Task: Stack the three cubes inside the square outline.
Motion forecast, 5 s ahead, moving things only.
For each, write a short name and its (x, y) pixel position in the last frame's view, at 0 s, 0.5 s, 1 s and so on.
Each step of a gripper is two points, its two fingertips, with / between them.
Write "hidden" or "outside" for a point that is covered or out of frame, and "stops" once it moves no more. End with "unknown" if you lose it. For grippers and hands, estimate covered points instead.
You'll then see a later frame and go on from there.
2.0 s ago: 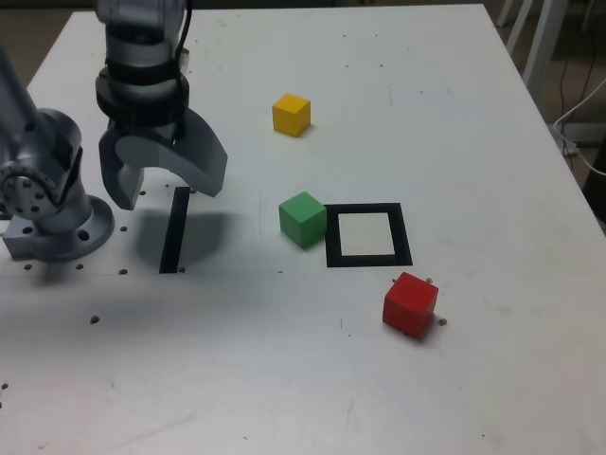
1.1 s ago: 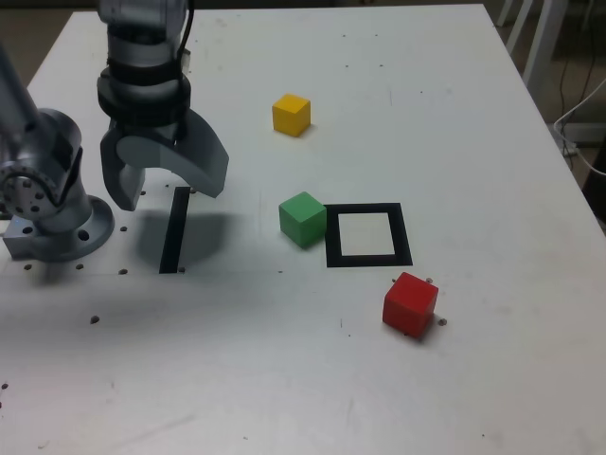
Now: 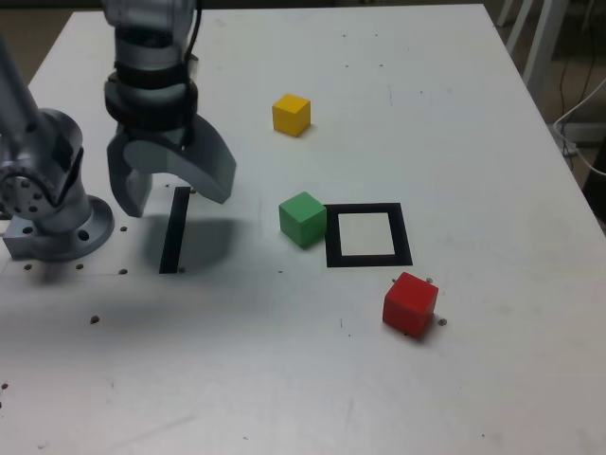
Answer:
red cube: (410, 305) (410, 305) (410, 305) (410, 305) (410, 305) (410, 305) (410, 305) (410, 305) (406, 304) (402, 303) (395, 293)
gripper: (227, 217)/(144, 204) (247, 228)/(163, 210) (271, 238)/(186, 212) (308, 261)/(223, 225) (355, 287)/(272, 241) (396, 311)/(315, 259) (420, 332)/(340, 278) (438, 347)/(364, 295) (408, 313)/(382, 295) (399, 319)/(378, 304) (397, 317)/(377, 302)

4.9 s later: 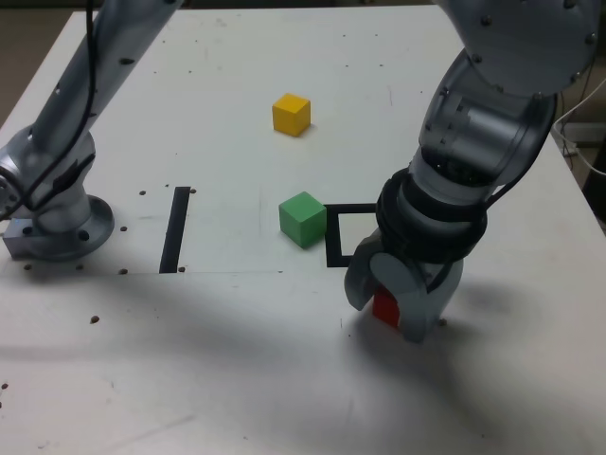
red cube: (399, 301) (379, 259) (366, 229) stops
gripper: (399, 319)/(379, 304) (390, 267)/(368, 256) (371, 245)/(349, 238) (370, 238)/(349, 232) (417, 255)/(340, 232) (425, 231)/(345, 211) (396, 156)/(319, 142) (349, 129)/(278, 115) (330, 115)/(262, 98) (322, 116)/(258, 92) (318, 129)/(258, 104)

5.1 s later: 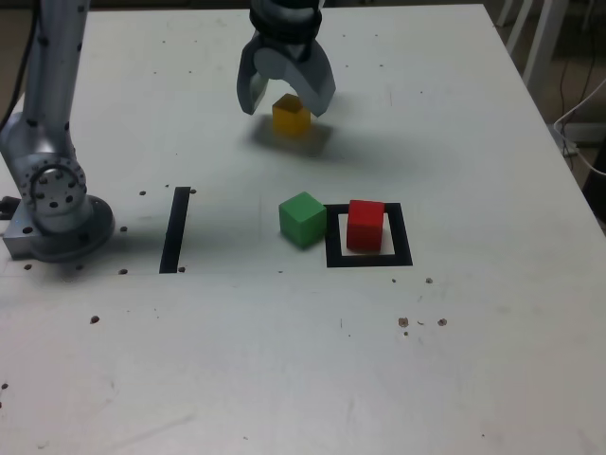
yellow cube: (292, 115) (292, 115) (285, 116) (291, 111) (310, 122) (333, 147) (353, 171) (364, 191) (365, 194) stops
gripper: (317, 132)/(259, 108) (292, 130)/(267, 120) (289, 127)/(272, 120) (292, 124)/(275, 117) (320, 133)/(300, 125) (339, 160)/(319, 153) (360, 184)/(338, 178) (370, 203)/(348, 197) (392, 212)/(348, 200) (419, 219)/(338, 195) (398, 190)/(315, 168)

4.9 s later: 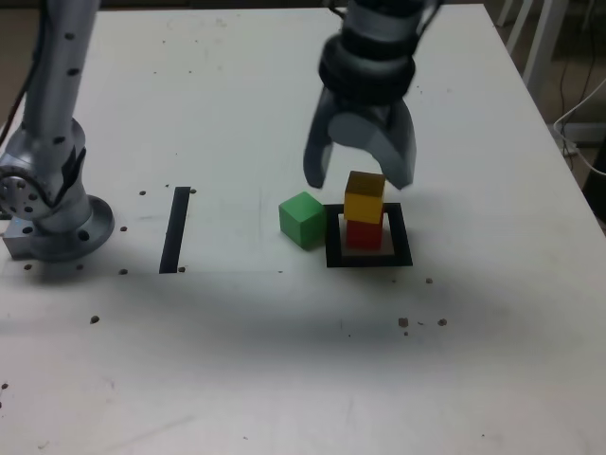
gripper: (407, 199)/(325, 176) (341, 179)/(260, 155) (301, 193)/(228, 159) (293, 205)/(225, 165) (301, 231)/(236, 183) (306, 255)/(243, 204) (309, 263)/(248, 214) (305, 266)/(248, 219) (296, 262)/(255, 229) (278, 242)/(260, 228) (275, 238)/(259, 225)

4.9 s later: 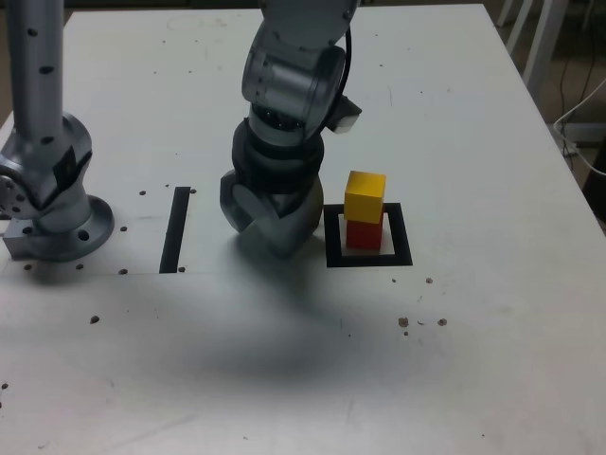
green cube: hidden hidden hidden hidden (327, 162) (349, 164) (361, 167) (369, 171) stops
gripper: (276, 239)/(260, 226) (270, 217)/(252, 204) (276, 187)/(257, 175) (301, 189)/(278, 179) (325, 200)/(301, 192) (350, 205)/(326, 197) (360, 204)/(336, 196) (427, 221)/(339, 193) (423, 219)/(335, 191) (376, 174)/(287, 150) (286, 165)/(200, 147)

